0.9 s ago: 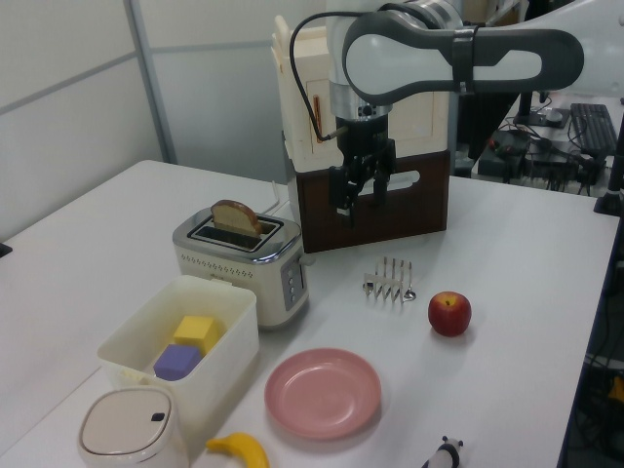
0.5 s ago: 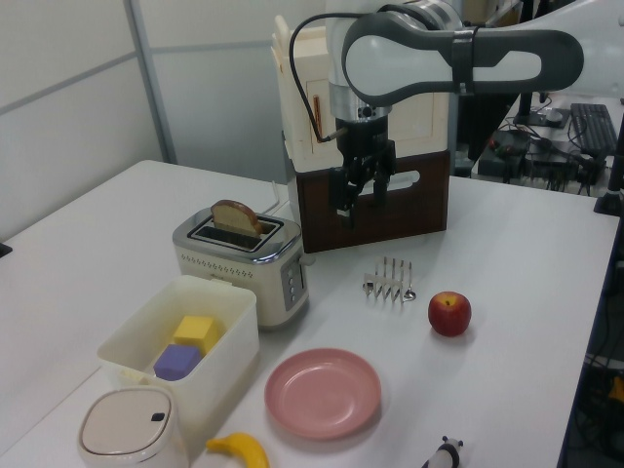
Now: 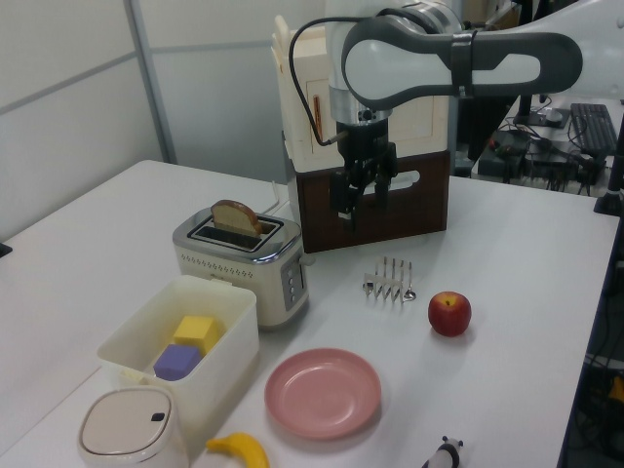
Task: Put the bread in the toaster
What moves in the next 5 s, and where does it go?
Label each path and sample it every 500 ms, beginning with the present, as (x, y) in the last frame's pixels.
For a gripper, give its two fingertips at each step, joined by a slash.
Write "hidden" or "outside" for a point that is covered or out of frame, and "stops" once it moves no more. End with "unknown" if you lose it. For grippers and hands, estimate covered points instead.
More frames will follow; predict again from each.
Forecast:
gripper: (381, 206)/(351, 229) (375, 212)/(345, 236) (368, 203)/(338, 227) (368, 203)/(339, 227) (370, 202)/(342, 226) (370, 208)/(341, 231) (370, 215)/(343, 238) (375, 226)/(353, 252) (383, 249)/(367, 275) (381, 271)/(378, 276) (349, 224)/(346, 228)

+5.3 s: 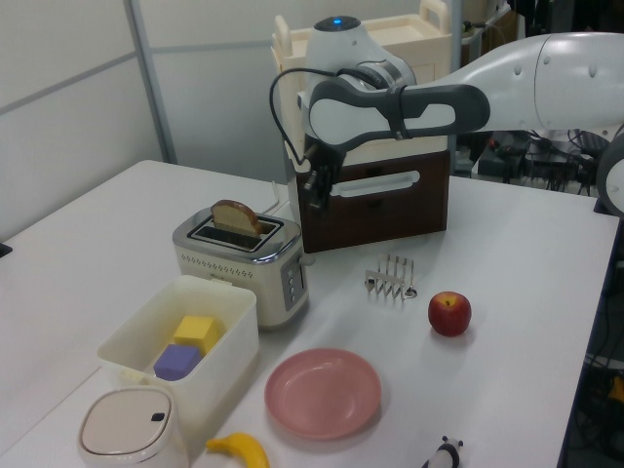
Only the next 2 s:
gripper: (323, 208)/(318, 214) (267, 195)/(259, 201) (270, 204)/(245, 228) (294, 191)/(266, 214) (361, 189)/(333, 213)

